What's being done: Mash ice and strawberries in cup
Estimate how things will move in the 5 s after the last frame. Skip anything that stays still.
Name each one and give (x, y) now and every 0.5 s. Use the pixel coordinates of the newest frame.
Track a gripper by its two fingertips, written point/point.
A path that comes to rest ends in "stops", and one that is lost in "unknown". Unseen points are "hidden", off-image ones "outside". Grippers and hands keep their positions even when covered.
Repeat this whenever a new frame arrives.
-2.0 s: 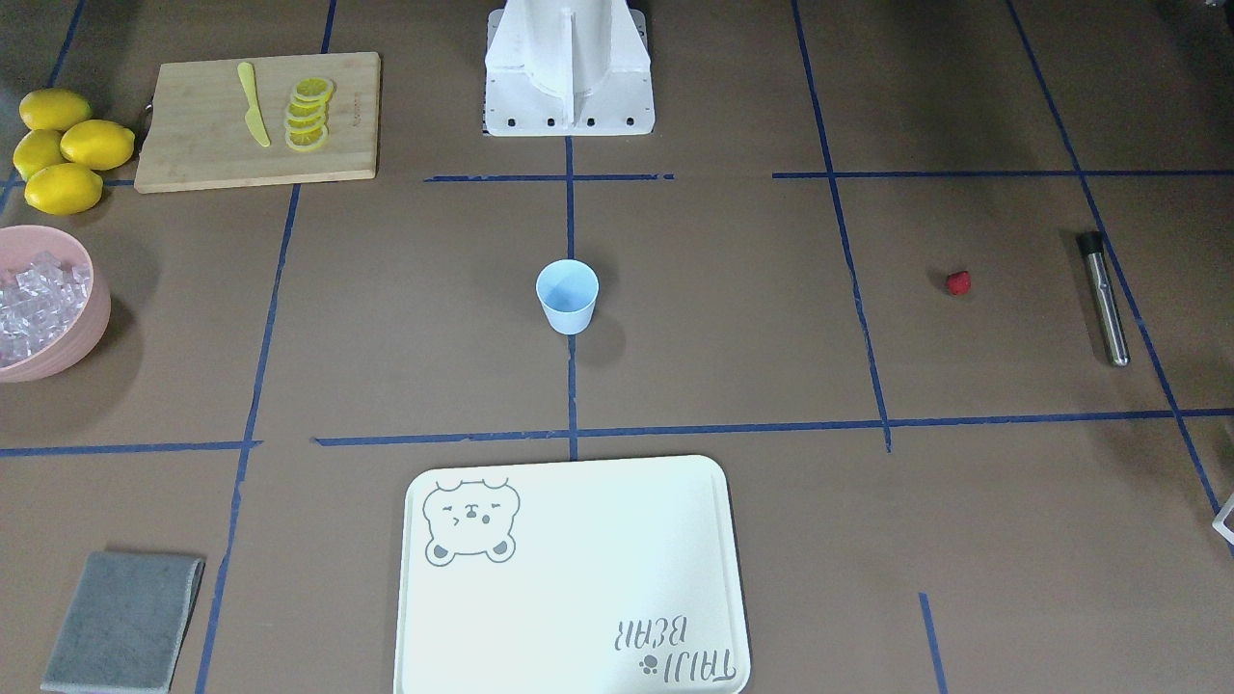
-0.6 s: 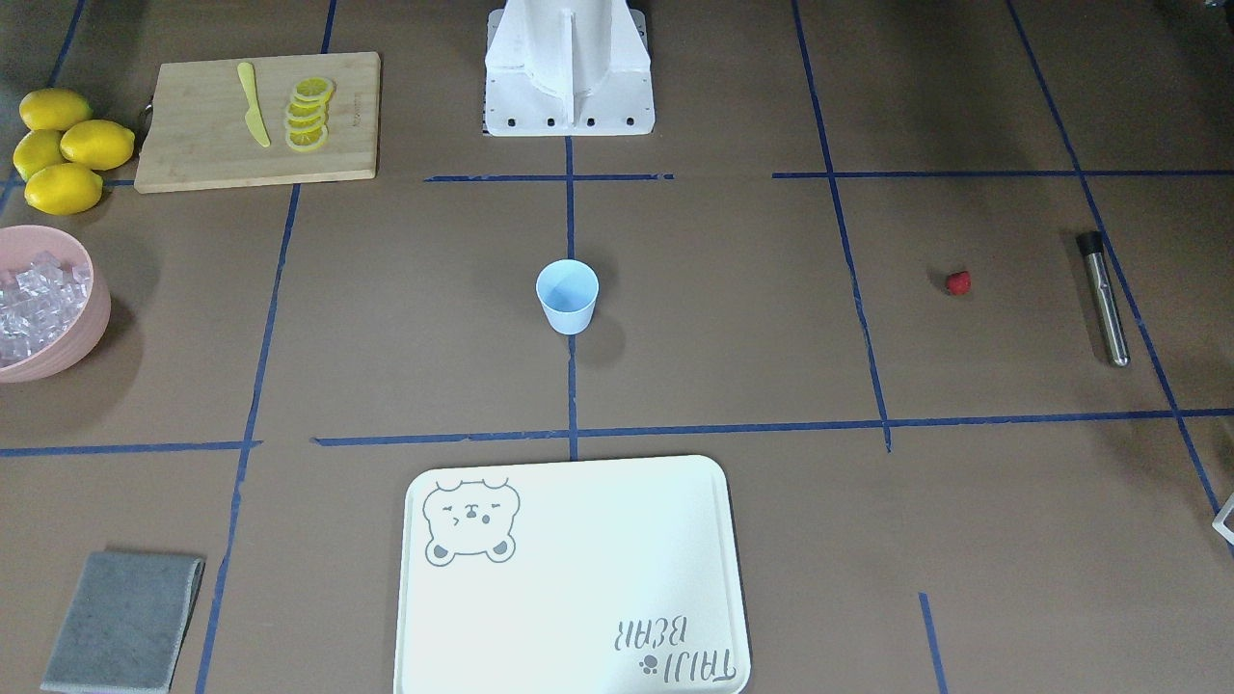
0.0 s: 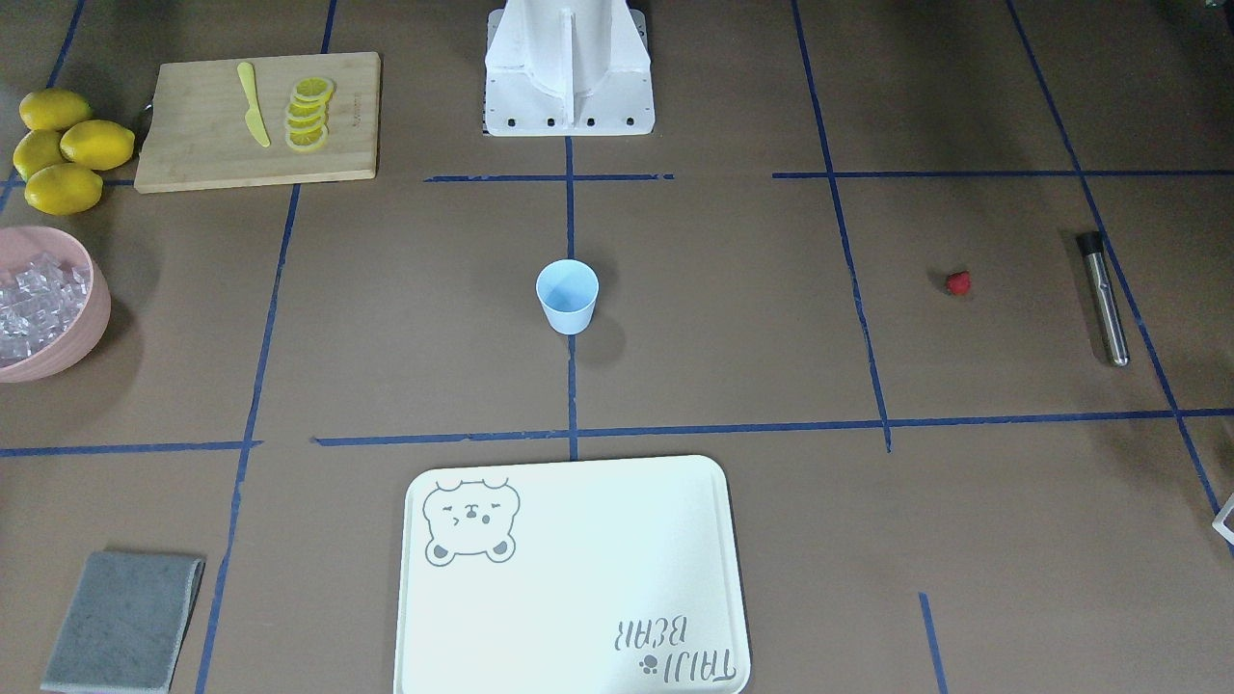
robot's right gripper: outside outside outside outside outside (1, 284)/outside outside (6, 288)/outside (9, 288)/outside (5, 288)/outside outside

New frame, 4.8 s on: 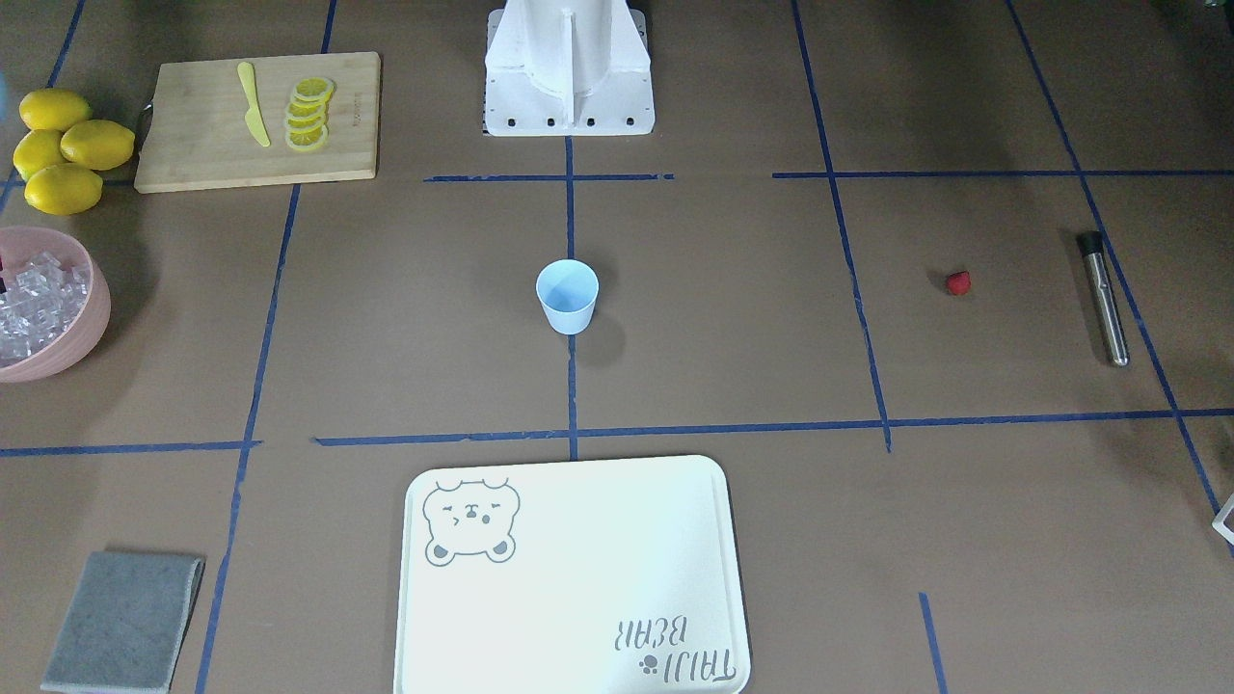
clear ice cube: hidden hidden hidden (250, 260) (488, 265) (518, 271) (547, 277) (568, 286) (567, 301) stops
robot's right gripper: outside outside (11, 247)/outside (287, 247)/(266, 250) (509, 259)/(490, 259) (580, 268)/(563, 268) (581, 271)/(564, 270) (582, 272)/(564, 270) (584, 272)/(559, 271) (599, 271)/(539, 267) (532, 242)/(453, 243)

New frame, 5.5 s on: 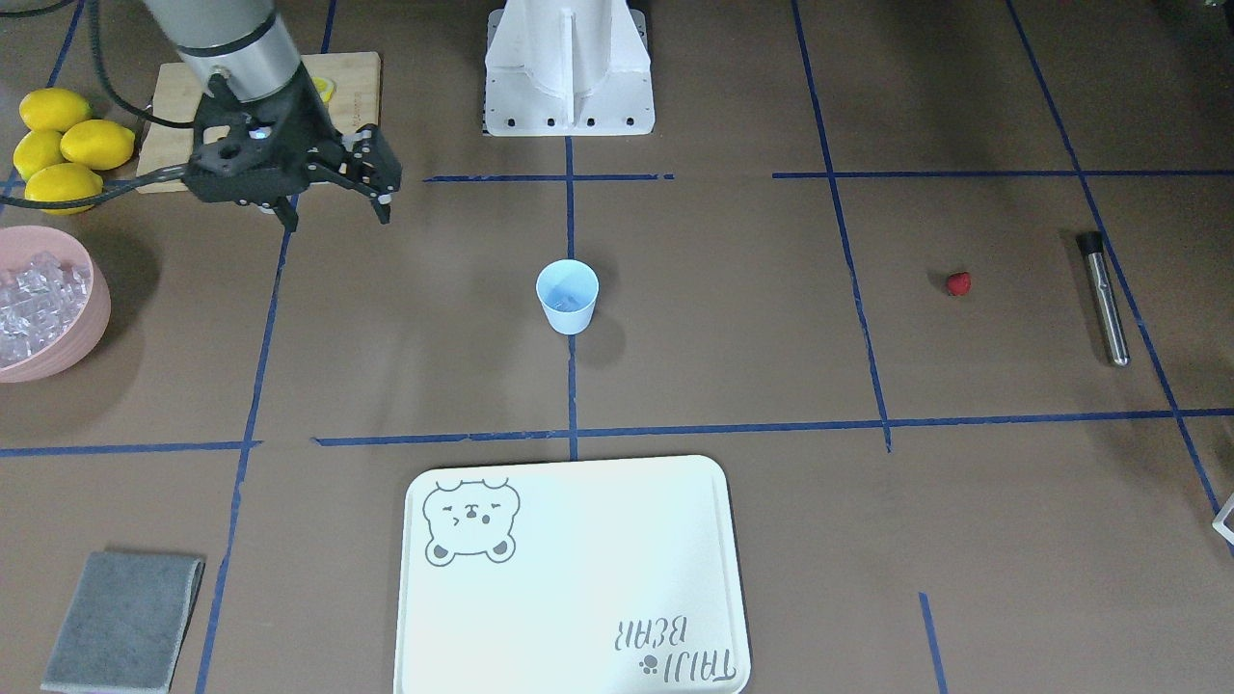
robot's right gripper: (385, 219)/(300, 227) (204, 228)/(112, 238) (85, 224)/outside (55, 249)/outside (50, 266)/outside (45, 273)/outside (62, 271)/(9, 287) (62, 270)/(14, 285) stops

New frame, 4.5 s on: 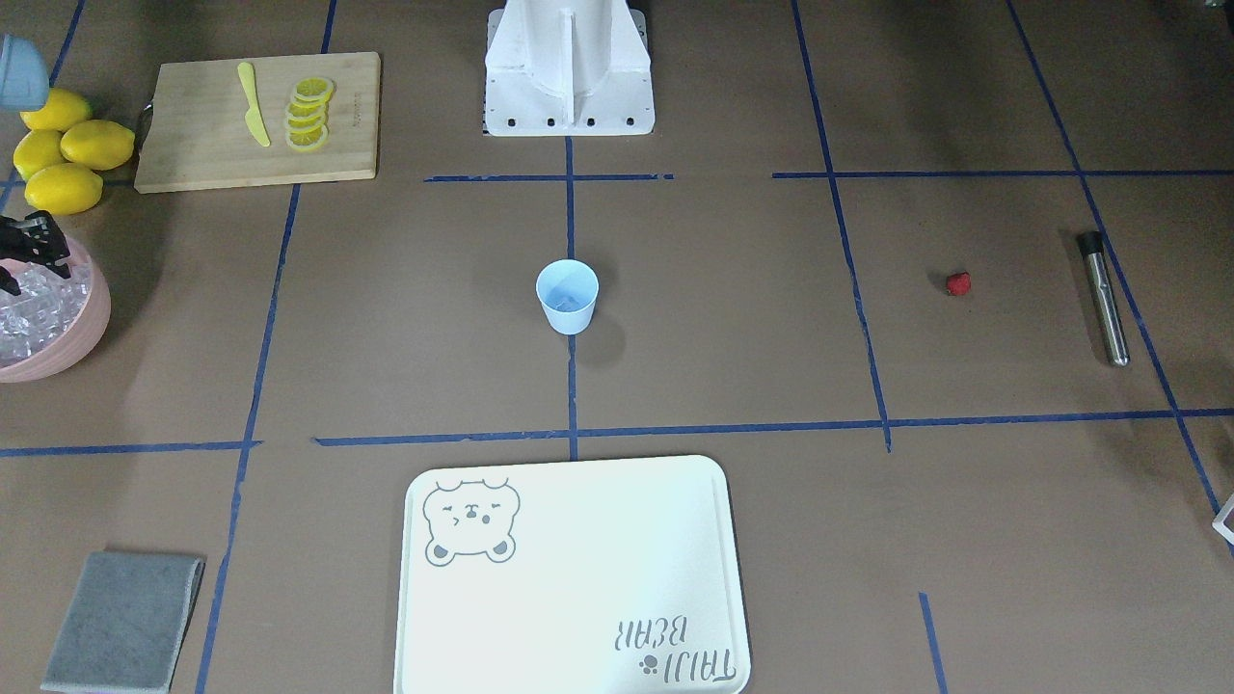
clear ice cube: (37, 281) (31, 282) (25, 283) (13, 270) (88, 266) (214, 268) (432, 242) (529, 250) (560, 257) (564, 263) (567, 270)
robot's right gripper: (66, 273)/(20, 289) (61, 274)/(20, 288) (44, 278)/(25, 285) (24, 270)/(5, 276) (53, 266)/(32, 273) (228, 263)/(208, 268) (448, 239)/(429, 241) (553, 246)/(536, 247) (572, 260)/(555, 261) stops

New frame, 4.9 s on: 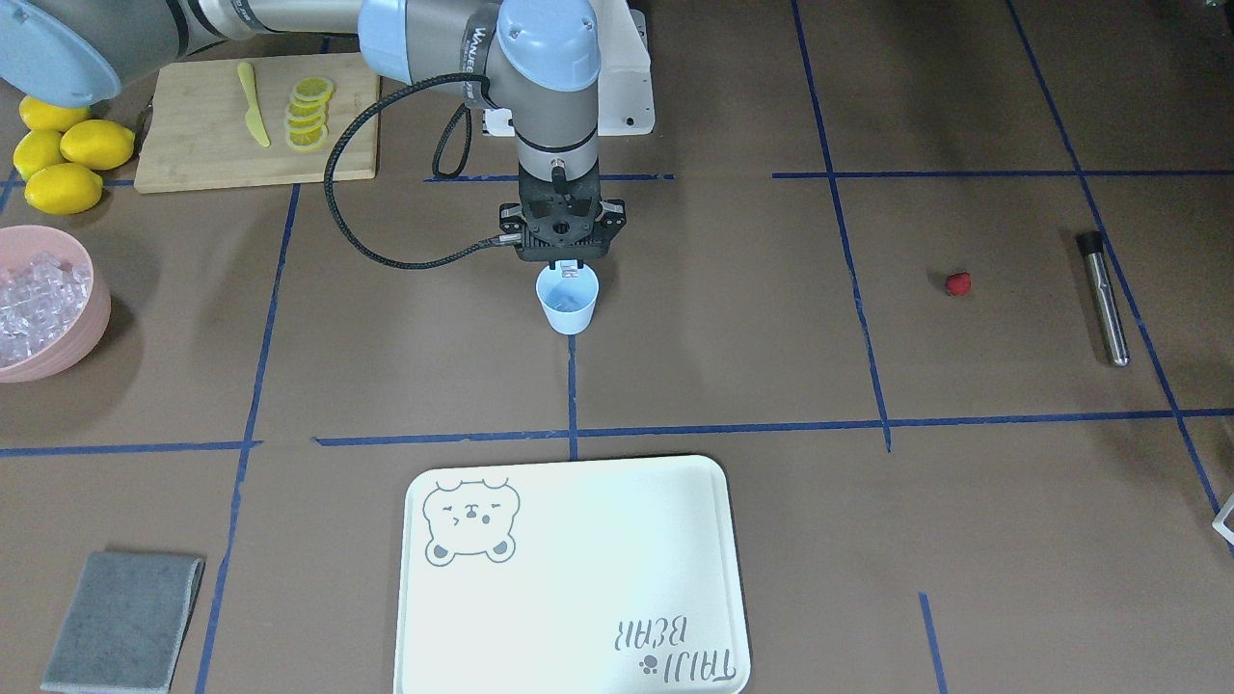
clear ice cube: (567, 268) (568, 281) (568, 294) (569, 305) stops
robot's right gripper: (577, 262)/(553, 263) (580, 262)/(549, 263) (598, 256)/(532, 259) (572, 242)/(495, 246) (398, 222)/(312, 230) (190, 232)/(97, 246) (44, 261)/outside (19, 304)/outside (38, 317)/outside (49, 320)/outside (45, 320)/outside

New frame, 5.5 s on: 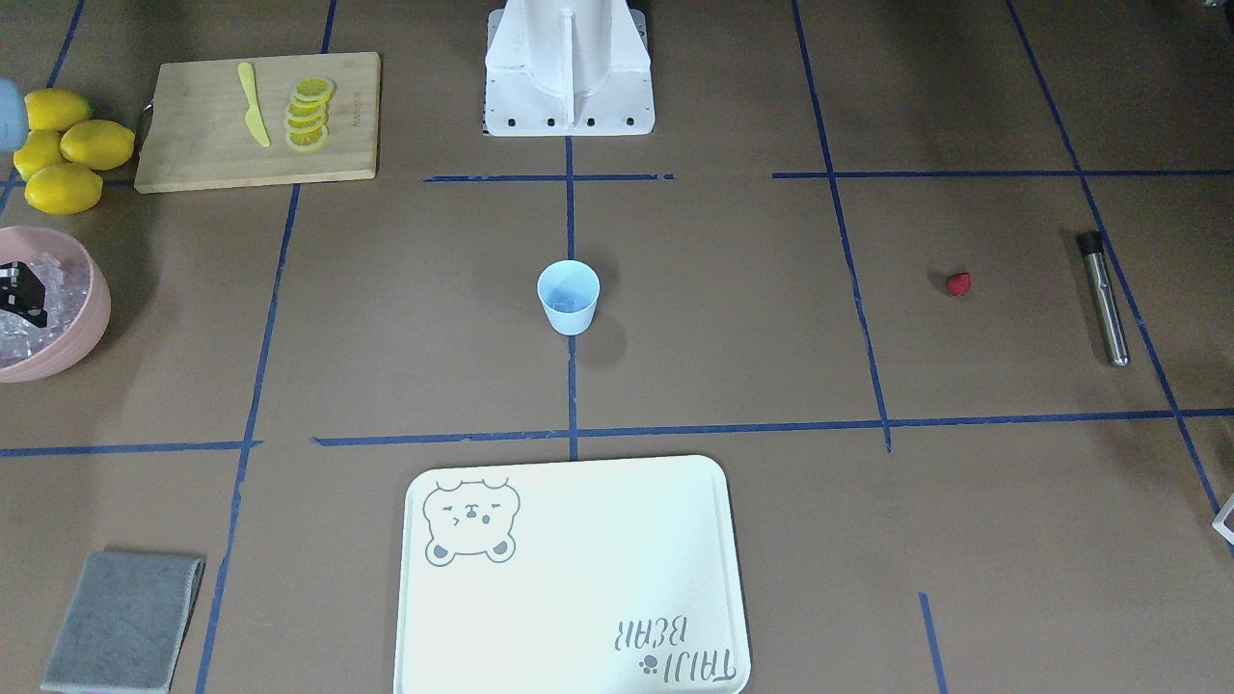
clear ice cube: (15, 324) (14, 324) (24, 323) (67, 315) (111, 306) (301, 291) (508, 276) (567, 278) (570, 279) (571, 283) (571, 294)
robot's right gripper: (44, 321)/outside (42, 322)/outside (30, 324)/(11, 328) (25, 314)/(5, 318) (98, 304)/(76, 308) (334, 274)/(314, 277) (521, 272)/(502, 272) (573, 274)/(556, 275) (578, 274)/(561, 274) stops

